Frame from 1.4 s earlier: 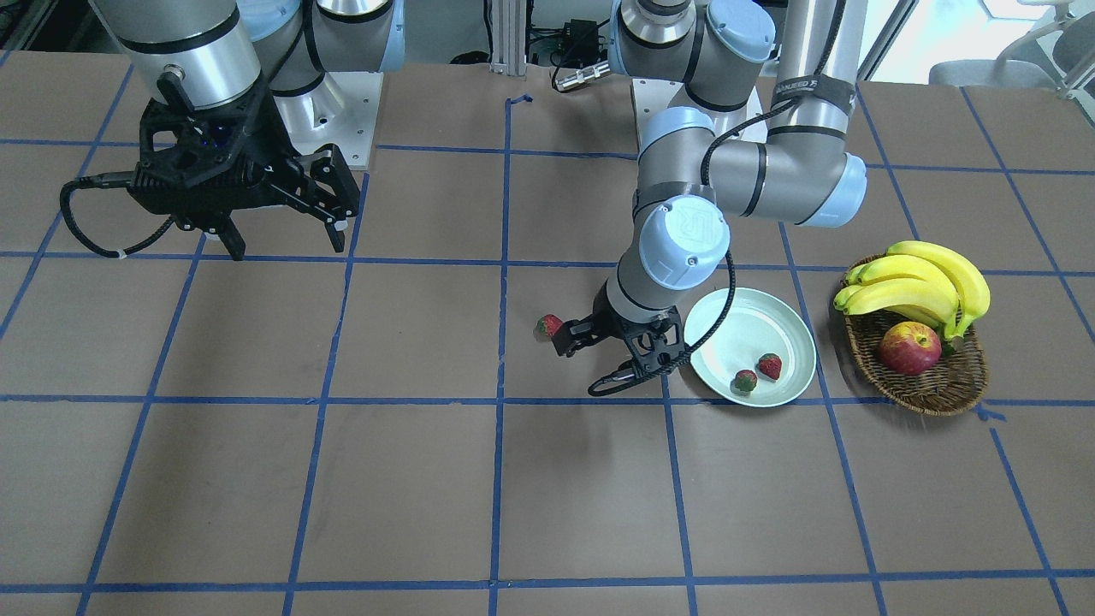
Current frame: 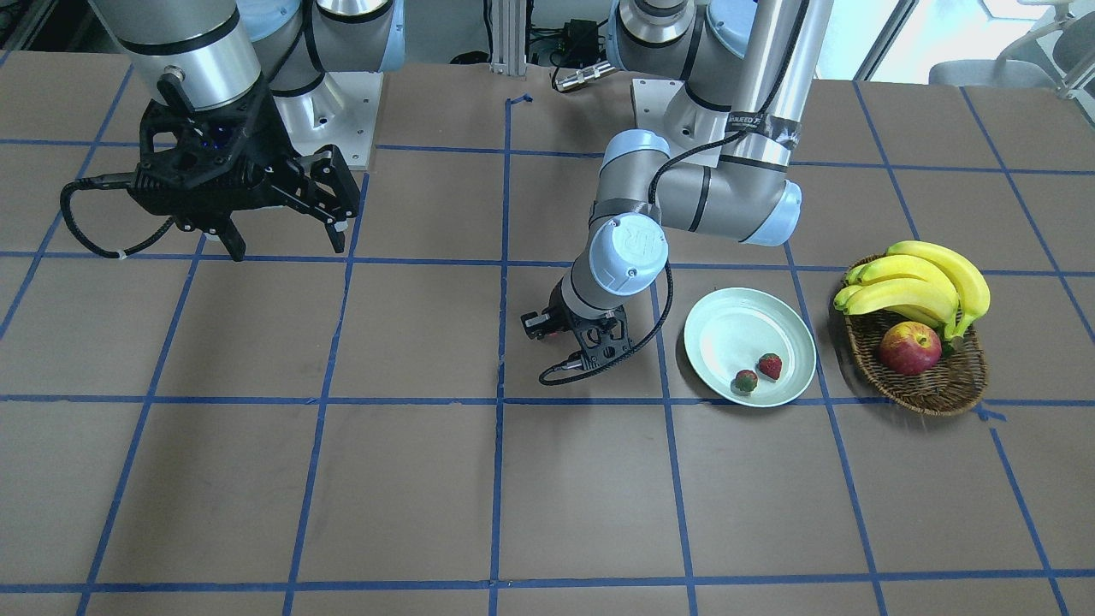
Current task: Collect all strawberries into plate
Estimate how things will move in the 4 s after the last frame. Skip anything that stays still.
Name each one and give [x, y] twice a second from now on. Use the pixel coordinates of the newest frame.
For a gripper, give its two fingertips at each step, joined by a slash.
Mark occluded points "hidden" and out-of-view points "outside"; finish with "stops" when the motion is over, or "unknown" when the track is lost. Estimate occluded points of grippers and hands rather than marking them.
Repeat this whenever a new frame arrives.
red strawberry: hidden [592, 347] [643, 350] [699, 353] [746, 356] stops
robot's left gripper: [561, 326]/[537, 333] [590, 343]/[564, 351] [722, 357]/[696, 364] [751, 341]/[723, 349] [782, 333]/[722, 349] [792, 300]/[722, 312] [794, 234]/[719, 240] [801, 210]/[724, 215] [799, 209]/[721, 212]

